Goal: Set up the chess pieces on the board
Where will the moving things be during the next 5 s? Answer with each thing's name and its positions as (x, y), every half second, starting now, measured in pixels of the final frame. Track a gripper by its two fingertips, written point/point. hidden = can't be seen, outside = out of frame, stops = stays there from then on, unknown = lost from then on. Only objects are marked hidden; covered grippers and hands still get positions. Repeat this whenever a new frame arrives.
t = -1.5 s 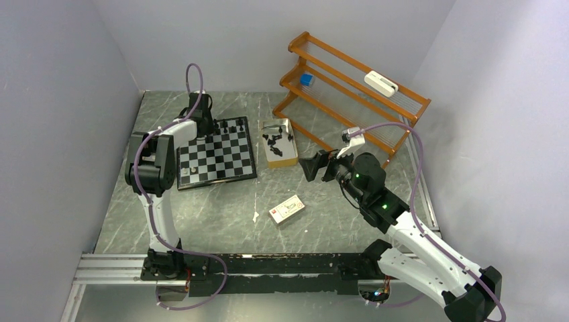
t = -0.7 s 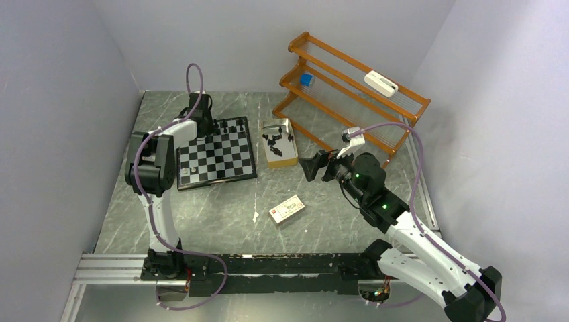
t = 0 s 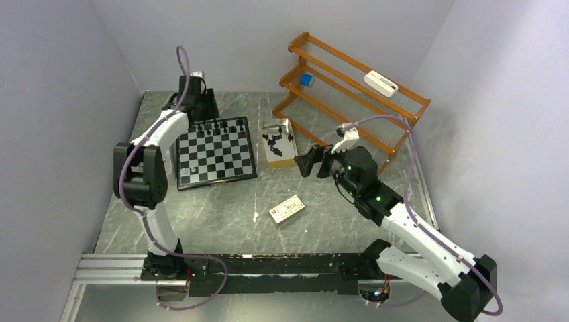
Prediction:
robot's left gripper: (204, 116)/(219, 113) (201, 122)/(224, 121) (199, 156)/(221, 156) (194, 152)/(217, 152) (193, 151)/(217, 151) (192, 150)/(216, 151) (192, 150)/(216, 151) (192, 150)/(216, 151) (192, 150)/(216, 151) (192, 150)/(216, 151) (184, 149)/(209, 148)
robot's right gripper: (296, 156)/(319, 152) (277, 137)/(300, 134) (278, 135)/(284, 133) (272, 130)/(277, 128) (275, 135)/(280, 129) (276, 135)/(279, 127) (287, 139)/(289, 131) (288, 136)/(290, 128) (289, 140)/(290, 133) stops

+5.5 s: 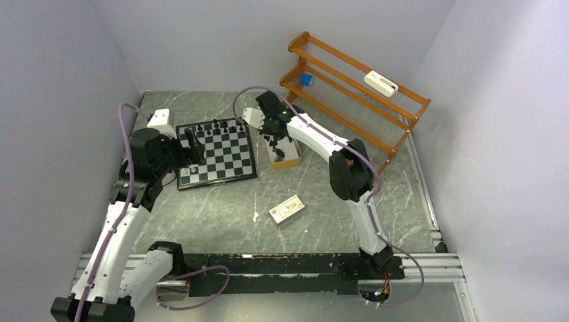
robot's left gripper: (176, 148)/(203, 146) (166, 149)/(194, 144) (165, 149)/(193, 144) (165, 150)/(193, 144) (176, 151)/(203, 147) (208, 147)/(225, 145) (234, 147)/(244, 148) (238, 154)/(245, 154) (240, 157)/(244, 158) (239, 156)/(242, 156) (232, 145)/(235, 145)
robot's right gripper: (280, 130)/(280, 129) (249, 136)/(250, 134) (242, 157)/(243, 156) (238, 159)/(242, 155) (248, 155)/(257, 145) (261, 150)/(282, 137) (269, 153)/(291, 141) stops

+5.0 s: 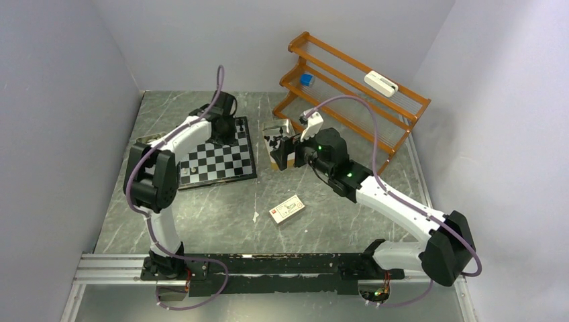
robot's left gripper: (230, 143)/(232, 143) (195, 126)/(197, 125) (194, 131)/(196, 131) (196, 132)/(199, 131) (198, 134)/(201, 134) (199, 134)/(201, 133) (199, 135)/(202, 134) (200, 135)/(203, 134) (199, 135)/(203, 134) (196, 131)/(204, 129) (187, 124)/(211, 118)

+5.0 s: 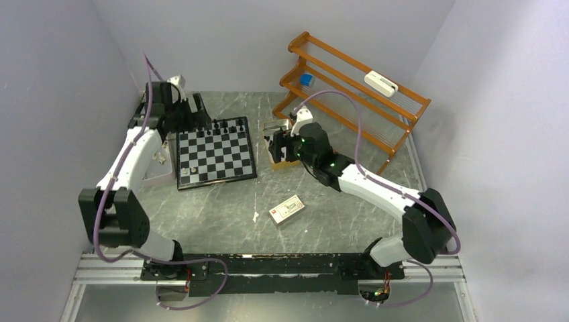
robot's left gripper: (188, 126)/(211, 121) (189, 154)/(212, 150) (189, 152)/(212, 149) (188, 152)/(212, 149) (188, 151)/(212, 148) (188, 151)/(211, 148) (187, 151)/(211, 148) (184, 151)/(209, 147) (182, 150)/(207, 147) stops
robot's right gripper: (270, 147)/(290, 141) (274, 139)/(281, 136) (276, 130)/(282, 128) (276, 127)/(280, 126) (277, 125)/(282, 124) (279, 127)/(284, 125) (280, 126)/(282, 125) (280, 123)/(281, 123) (267, 113)/(269, 112) (237, 131)/(239, 130) (233, 145)/(234, 144)

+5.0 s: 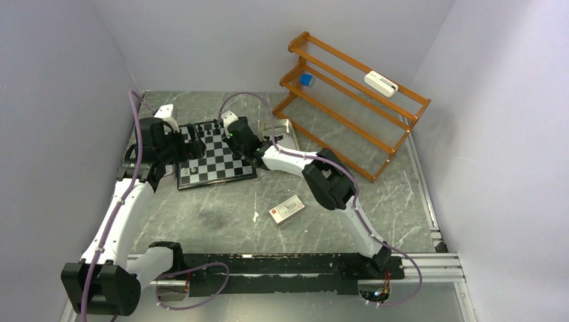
robot's left gripper: (180, 149)/(205, 146) (182, 150)/(206, 147) (205, 145)/(224, 143) (228, 141)/(238, 141) (232, 143)/(239, 143) (234, 143)/(240, 144) (235, 147)/(240, 147) (236, 148)/(238, 149) (232, 139)/(234, 139) (202, 129)/(204, 129) (184, 130)/(187, 130)
robot's right gripper: (233, 145)/(234, 144) (232, 144)/(237, 140) (241, 139)/(264, 127) (258, 150)/(281, 139) (259, 150)/(282, 139) (259, 149)/(283, 139) stops

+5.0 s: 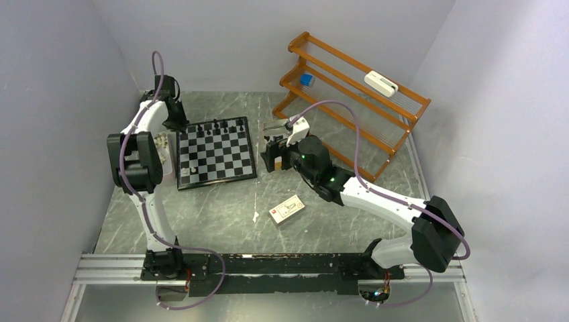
robot's left gripper: (184, 131)/(186, 130) (188, 135)/(190, 135) (190, 135)/(192, 134) (190, 134)/(193, 134) (191, 134)/(194, 133) (192, 134)/(195, 133) (190, 134)/(197, 132) (191, 138)/(196, 136) (192, 138)/(196, 137) (189, 136)/(196, 134) (188, 132)/(208, 127)

